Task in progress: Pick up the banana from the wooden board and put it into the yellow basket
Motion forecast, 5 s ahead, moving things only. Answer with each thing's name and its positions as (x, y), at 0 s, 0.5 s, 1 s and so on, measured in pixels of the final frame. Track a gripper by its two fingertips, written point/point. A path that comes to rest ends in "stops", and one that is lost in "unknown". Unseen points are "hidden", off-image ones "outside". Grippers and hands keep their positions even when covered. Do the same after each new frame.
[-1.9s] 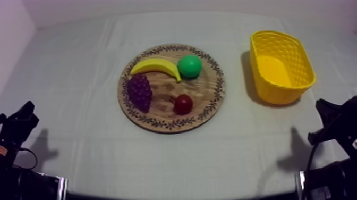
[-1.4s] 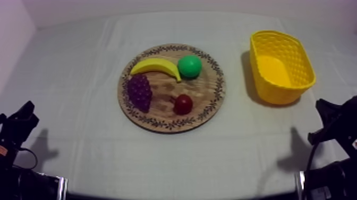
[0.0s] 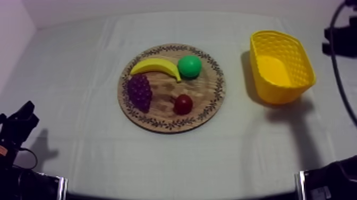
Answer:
robot's right gripper: (327, 37)/(328, 37) (267, 2)/(268, 1) outside (207, 19)/(208, 17) (192, 33)/(192, 30) (186, 38)/(186, 31) (173, 37)/(173, 28) (165, 50)/(168, 15) (162, 54)/(167, 13) (161, 61)/(167, 25) (161, 70)/(167, 38)

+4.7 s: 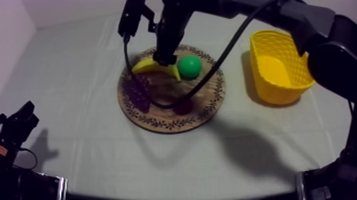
yellow banana: (156, 66) (156, 66) (156, 66) (156, 66) (155, 72) (159, 46) (208, 11) (275, 6) (295, 25) (287, 47) (283, 56)
robot's right gripper: (161, 64)/(167, 31) (161, 78)/(167, 46) (162, 85)/(167, 55) (157, 80)/(162, 58) (158, 78)/(161, 66) (162, 54)/(166, 43) (190, 9)/outside outside (284, 39)/(295, 34) (281, 51)/(293, 47) (276, 60)/(288, 55)

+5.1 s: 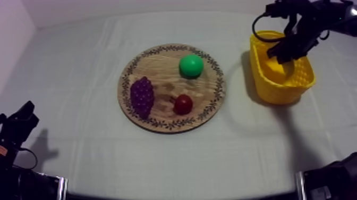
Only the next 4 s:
yellow banana: (282, 58) (277, 68) (274, 71) stops
robot's right gripper: (276, 62)/(287, 58) (270, 65)/(286, 61) (274, 62)/(281, 60) (285, 20)/(286, 20) (325, 3)/(326, 3) (307, 87)/(308, 87) (317, 103)/(317, 103) stops

